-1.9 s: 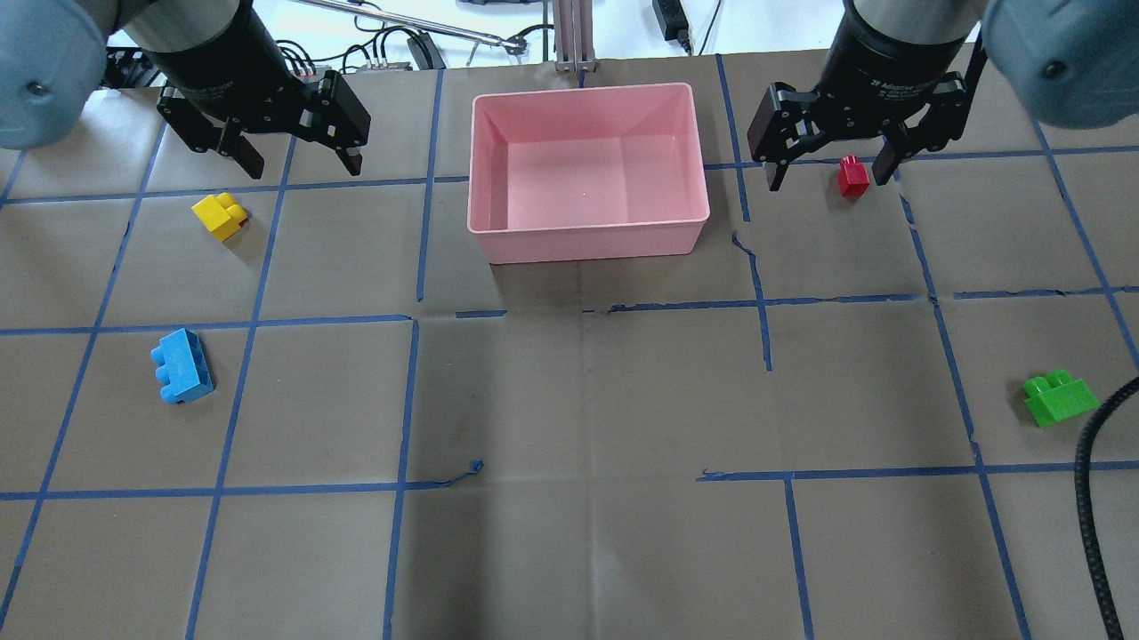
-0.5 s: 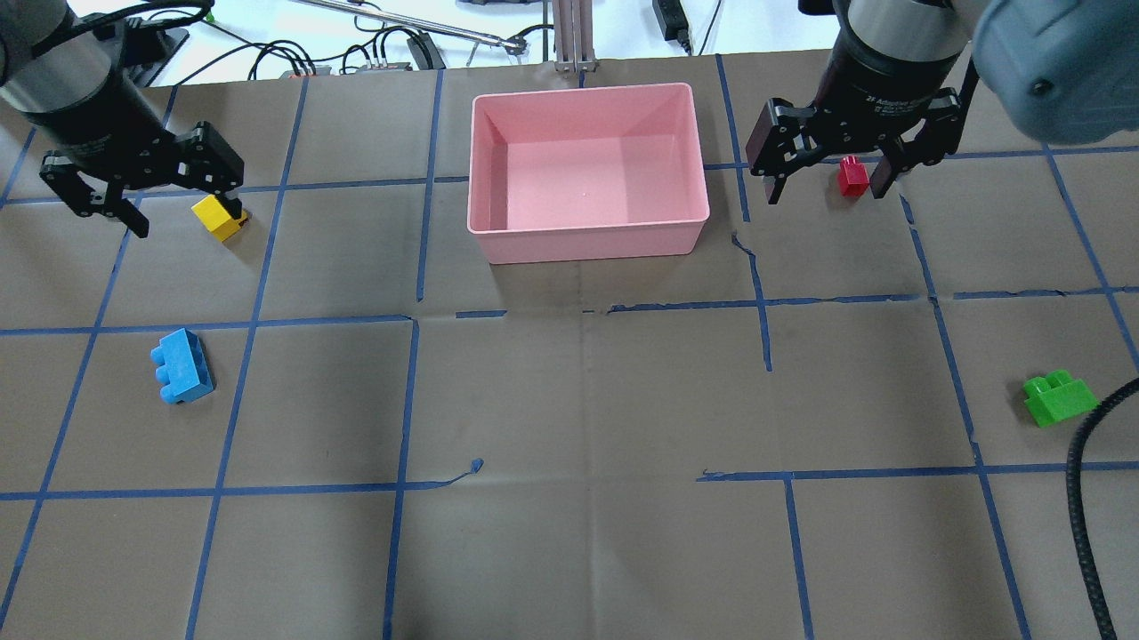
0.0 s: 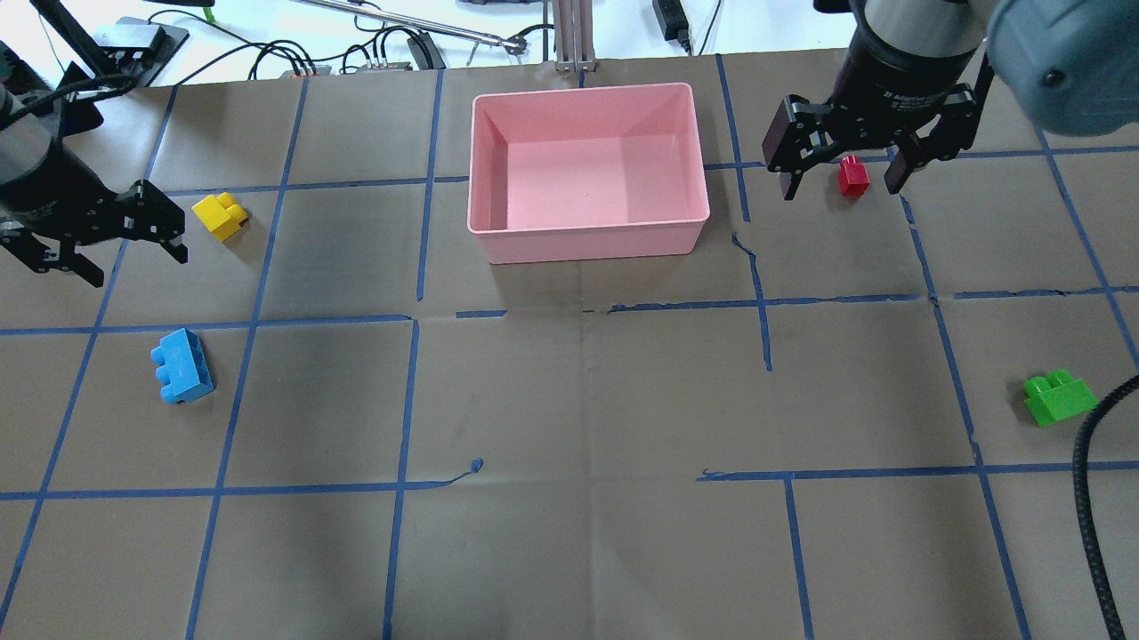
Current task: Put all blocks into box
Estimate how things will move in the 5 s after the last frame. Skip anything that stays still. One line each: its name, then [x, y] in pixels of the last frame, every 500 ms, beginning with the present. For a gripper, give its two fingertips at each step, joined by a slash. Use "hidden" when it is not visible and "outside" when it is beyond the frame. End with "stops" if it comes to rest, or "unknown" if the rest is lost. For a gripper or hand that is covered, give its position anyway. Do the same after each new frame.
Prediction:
blue block: [182, 366] [182, 366] [182, 366] [182, 366] [181, 369] [183, 368] [202, 332] [257, 254] [373, 161] [479, 138] [565, 191]
green block: [1059, 396] [1059, 396] [1059, 396] [1059, 396] [1059, 396] [1059, 396] [1059, 396] [1059, 396] [1067, 394] [1076, 324] [1046, 207]
robot's left gripper: [110, 286]/[186, 265] [140, 328]/[208, 307] [137, 347]/[200, 328] [148, 369]/[208, 349] [150, 377]/[205, 359] [173, 373]/[195, 366] [196, 327]/[206, 324] [264, 235]/[275, 233] [367, 151]/[377, 148] [462, 138]/[472, 133] [510, 149]/[540, 136]
robot's right gripper: [797, 191]/[892, 186] [917, 178]/[1009, 163] [1057, 192]/[1137, 170] [1097, 230]/outside [1049, 302]/[1109, 280] [1032, 365]/[1090, 344] [1027, 401]/[1084, 381] [1034, 408]/[1088, 387] [1038, 406]/[1079, 390] [1048, 345]/[1093, 330] [1011, 214]/[1062, 203]

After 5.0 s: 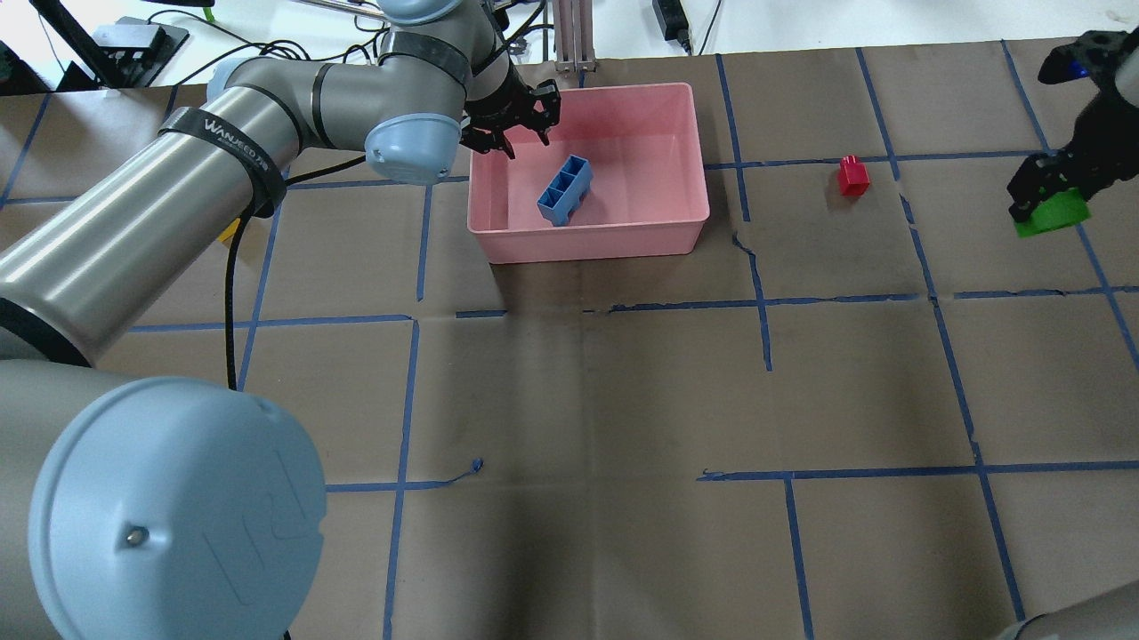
blue block: [564, 190] [590, 219] stops
green block: [1048, 208] [945, 136] [798, 93] [642, 128] [614, 130] [625, 164] stops
yellow block: [219, 215] [219, 215] [219, 215] [219, 215] [219, 215] [222, 214] [230, 210] [267, 177] [381, 136] [521, 185] [521, 220]
robot's left gripper: [511, 149]/[540, 137] [400, 129]/[460, 105] [232, 154]/[293, 152] [177, 188]/[226, 205] [196, 186]/[224, 224] [209, 205]/[231, 242] [210, 213]/[232, 239] [250, 185]/[283, 201] [370, 145]/[415, 147] [485, 168]/[536, 165] [460, 159]/[528, 155]
robot's right gripper: [1013, 217]/[1064, 205] [904, 139]/[957, 130] [737, 100]/[789, 91] [603, 136]/[648, 132] [587, 138]/[642, 133] [606, 111]/[667, 104] [686, 87]/[750, 78] [798, 109]/[858, 97] [816, 143]/[871, 134] [818, 165]/[868, 158] [832, 173]/[858, 169]

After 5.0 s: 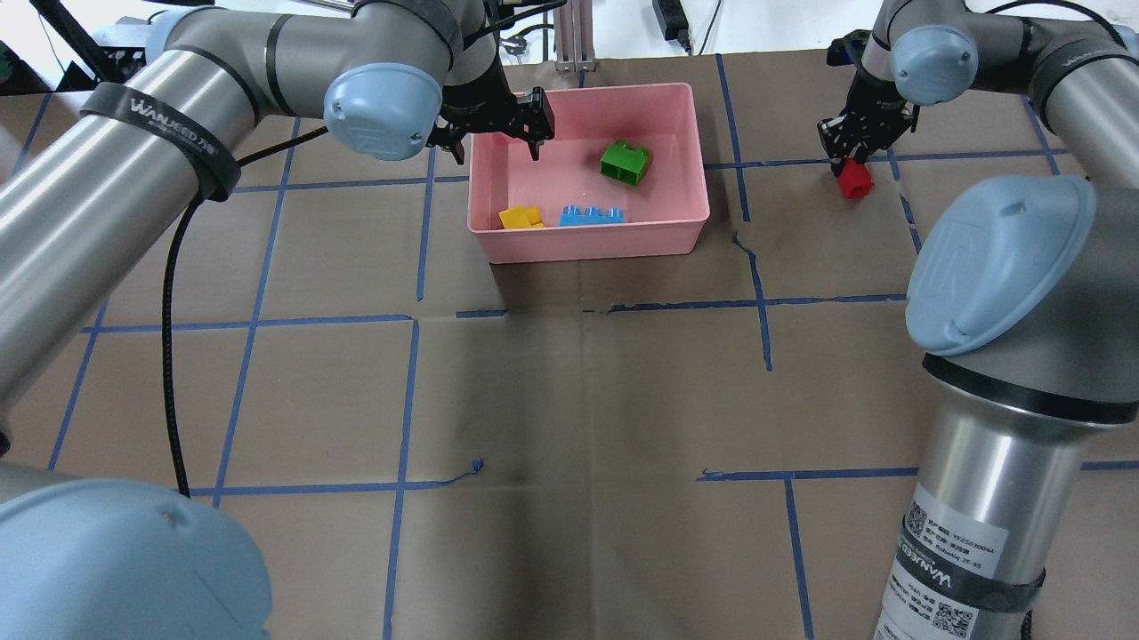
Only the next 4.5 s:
red block: [854, 178] [861, 157] [826, 113] [704, 107] [641, 155] [644, 203] stops
robot's left gripper: [462, 159]/[529, 155] [393, 187]/[473, 182] [305, 200]/[393, 197] [275, 187]/[364, 187] [273, 186]/[363, 186] [271, 187]/[362, 186] [269, 191]/[360, 190] stops
robot's right gripper: [831, 173]/[858, 169] [842, 156]/[860, 153] [809, 105]/[828, 103] [677, 96]/[698, 95] [622, 133]/[651, 133] [620, 110]/[683, 107] [683, 103]/[756, 98] [729, 154]/[816, 149] [764, 176]/[858, 174] [768, 178]/[864, 177]

